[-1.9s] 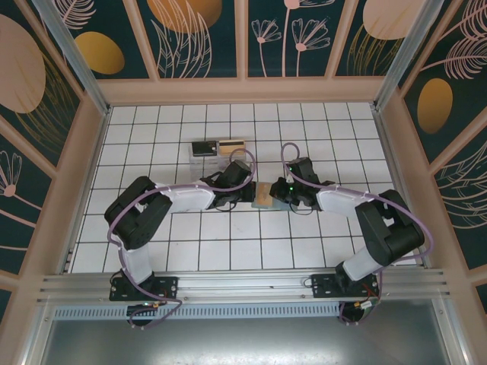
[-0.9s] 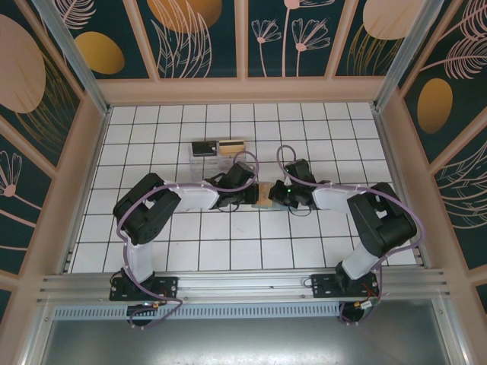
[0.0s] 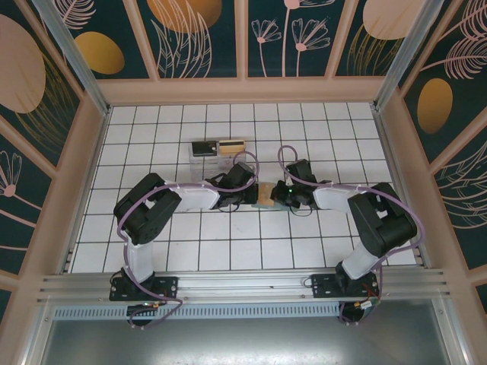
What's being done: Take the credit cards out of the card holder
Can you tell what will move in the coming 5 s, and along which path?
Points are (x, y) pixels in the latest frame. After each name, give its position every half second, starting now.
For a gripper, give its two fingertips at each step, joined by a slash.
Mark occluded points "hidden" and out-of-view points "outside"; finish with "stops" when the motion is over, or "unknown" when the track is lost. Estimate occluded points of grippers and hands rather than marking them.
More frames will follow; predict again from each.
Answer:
orange credit card: (266, 194) (266, 194) (266, 194) (266, 194) (266, 194) (267, 194) (269, 194) (270, 195) (270, 195) (274, 195) (281, 192)
robot's right gripper: (272, 196)/(273, 196) (271, 189)/(274, 190) (270, 197)/(274, 198) (271, 196)/(275, 198) (271, 197)/(274, 198) (275, 198)/(275, 198) (278, 199)/(278, 199) (275, 198)/(277, 199) (273, 198)/(275, 198) (279, 199)/(280, 199) (286, 196)/(287, 196)

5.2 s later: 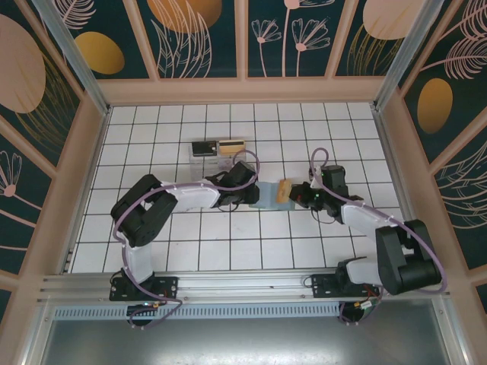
orange credit card: (284, 191) (269, 165) (231, 151) hidden hidden hidden hidden hidden hidden hidden hidden
robot's left gripper: (252, 192)/(258, 192) (215, 167)/(241, 163) (175, 183)/(199, 175) (164, 189)/(187, 181) (158, 192)/(182, 182) stops
robot's right gripper: (288, 194)/(289, 194) (273, 169)/(274, 169) (243, 151)/(243, 151) (241, 150)/(241, 149) (236, 146)/(236, 146) (236, 153)/(235, 153) (235, 151)/(235, 151) (235, 151)/(235, 151) (233, 150)/(233, 149) (238, 147)/(238, 146) (236, 150)/(236, 150)

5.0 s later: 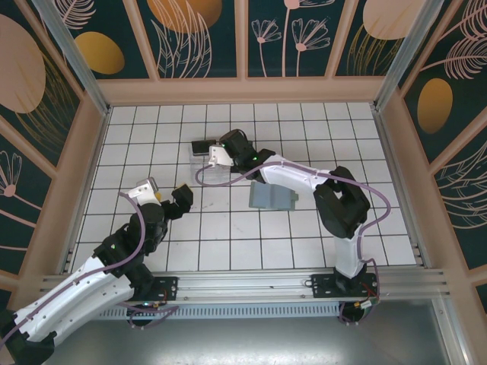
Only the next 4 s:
robot's left gripper: (159, 192)/(183, 183) (159, 192)/(183, 183) (159, 192)/(183, 183) (159, 192)/(183, 184) (160, 193)/(185, 185) (169, 188)/(195, 181) (150, 172)/(180, 165) (126, 166)/(154, 158) (123, 165)/(149, 157)
robot's right gripper: (236, 150)/(236, 150) (235, 150)/(235, 149) (236, 152)/(236, 142) (237, 141)/(238, 132) (239, 138)/(242, 128) (285, 140)/(314, 129) (326, 156)/(354, 161) (344, 161)/(370, 171) (333, 166)/(359, 171)

